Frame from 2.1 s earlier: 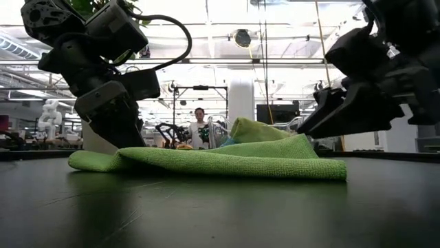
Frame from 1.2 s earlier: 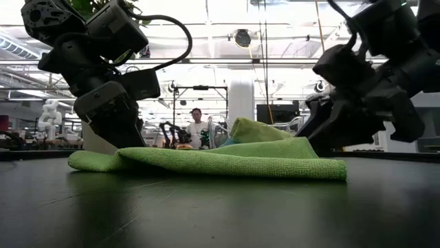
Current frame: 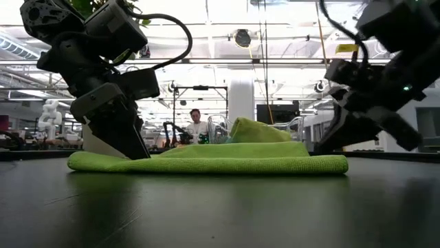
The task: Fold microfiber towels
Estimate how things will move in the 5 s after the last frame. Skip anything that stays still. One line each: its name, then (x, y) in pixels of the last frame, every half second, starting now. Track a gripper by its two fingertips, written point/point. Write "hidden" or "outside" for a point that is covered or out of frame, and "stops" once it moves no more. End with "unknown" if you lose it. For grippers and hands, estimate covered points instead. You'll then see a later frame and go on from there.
green microfiber towel: (215, 159) (217, 159) (211, 159) (207, 158) (206, 159) (201, 160) (188, 161) (189, 161) (201, 161) stops
left gripper: (148, 161)/(151, 159) (151, 162)/(154, 160) (144, 163)/(148, 160) (139, 163)/(143, 161) (138, 163)/(143, 161) (132, 164)/(136, 161) (113, 165)/(120, 162) (108, 153)/(119, 149) (132, 113)/(136, 108) (133, 114)/(137, 110) (145, 126)/(151, 121)
right gripper: (317, 151)/(313, 147) (315, 149)/(311, 145) (299, 148)/(295, 144) (285, 140)/(281, 136) (289, 135)/(285, 131) (306, 150)/(302, 145) (307, 162)/(302, 158) (302, 151)/(297, 148) (302, 117)/(298, 114) (308, 130)/(304, 127) (315, 153)/(311, 149)

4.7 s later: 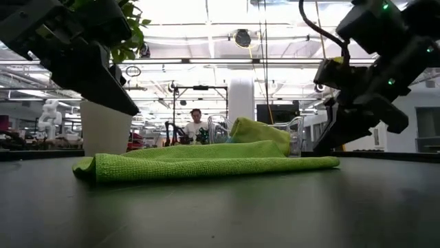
green microfiber towel: (201, 161) (201, 161) (220, 159) (227, 159) (218, 159) (208, 159) (210, 159) (219, 159) (216, 159) stops
left gripper: (134, 116)/(140, 112) (153, 133)/(158, 127) (153, 154)/(157, 150) (156, 163)/(159, 160) (163, 156)/(167, 153) (171, 149)/(175, 145) (168, 161)/(172, 159) (158, 155)/(163, 153) (178, 139)/(183, 135) (187, 131)/(191, 127) (187, 130)/(192, 126)
right gripper: (316, 154)/(313, 150) (313, 152)/(309, 149) (338, 161)/(330, 157) (343, 166)/(335, 161) (322, 164)/(315, 160) (300, 162)/(294, 158) (308, 165)/(302, 160) (329, 169)/(323, 164) (303, 151)/(296, 146) (285, 152)/(279, 147) (278, 160)/(273, 155)

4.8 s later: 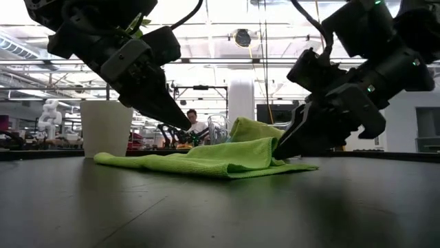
green microfiber towel: (214, 159) (214, 159) (214, 159) (210, 160) (205, 160) (208, 158) (218, 156) (234, 156) (253, 154) (270, 157) (276, 158)
left gripper: (188, 130)/(192, 126) (187, 130)/(191, 125) (186, 129)/(190, 125) (185, 129)/(190, 125) (183, 130)/(188, 126) (182, 133)/(186, 129) (182, 135)/(185, 132) (182, 136)/(186, 133) (184, 142)/(188, 139) (192, 165)/(199, 162) (199, 165)/(206, 161)
right gripper: (278, 160)/(272, 156) (279, 160)/(273, 155) (280, 161)/(274, 154) (267, 168)/(262, 161) (254, 165)/(251, 157) (253, 152)/(252, 144) (265, 134)/(263, 128) (294, 134)/(290, 127) (314, 121)/(312, 113) (337, 131)/(334, 122) (356, 140)/(353, 131)

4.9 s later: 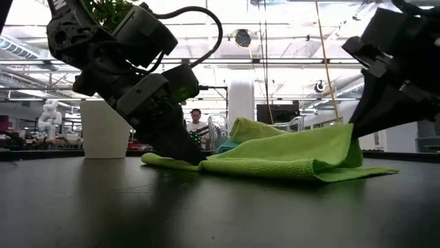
green microfiber towel: (275, 158) (278, 160) (281, 163) (283, 165) (281, 164) (272, 165) (272, 165) (269, 165) (261, 162) (267, 163) (267, 163)
left gripper: (199, 165)/(206, 161) (199, 165)/(206, 162) (199, 165)/(206, 162) (198, 165)/(205, 163) (191, 166)/(198, 163) (173, 155)/(180, 150) (183, 136)/(188, 131) (186, 151)/(191, 149) (180, 154)/(185, 151) (189, 139)/(193, 135) (188, 133)/(192, 128)
right gripper: (353, 138)/(349, 129) (371, 151)/(366, 142) (389, 165)/(383, 154) (397, 169)/(390, 158) (366, 135)/(355, 125) (326, 122)/(315, 114) (297, 126)/(286, 118) (281, 127)/(272, 121) (277, 139)/(269, 131) (293, 141)/(281, 133) (336, 105)/(313, 103)

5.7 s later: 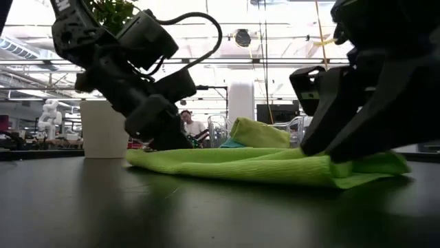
left gripper: (190, 156)/(196, 154) (193, 155)/(199, 153) (197, 155)/(203, 153) (197, 155)/(203, 153) (197, 155)/(203, 153) (197, 155)/(203, 153) (204, 125)/(209, 121) (204, 115)/(210, 110) (207, 135)/(213, 130) (204, 161)/(211, 158) (196, 164)/(203, 162)
right gripper: (331, 158)/(304, 151) (328, 164)/(301, 154) (325, 170)/(299, 158) (334, 173)/(312, 157) (342, 165)/(329, 148) (381, 167)/(340, 151) (320, 128)/(298, 119) (305, 136)/(294, 131) (314, 148)/(305, 144) (334, 155)/(322, 150) (350, 166)/(332, 157)

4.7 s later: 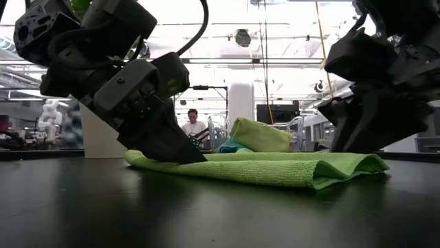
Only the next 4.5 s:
green microfiber towel: (265, 167) (267, 166) (235, 166) (213, 165) (213, 165) (213, 165) (214, 166) (215, 165) (220, 165) (212, 150)
left gripper: (200, 164)/(208, 161) (192, 165)/(200, 162) (160, 156)/(167, 152) (143, 149)/(156, 140) (105, 148)/(133, 132) (67, 147)/(110, 125) (85, 181)/(123, 150) (107, 176)/(141, 142) (122, 175)/(133, 155) (137, 132)/(140, 119)
right gripper: (344, 160)/(330, 156) (355, 169)/(333, 158) (323, 161)/(302, 157) (310, 145)/(287, 144) (290, 145)/(272, 146) (269, 145)/(258, 147) (259, 145)/(251, 145) (254, 147)/(248, 144) (254, 147)/(248, 144) (273, 136)/(257, 140)

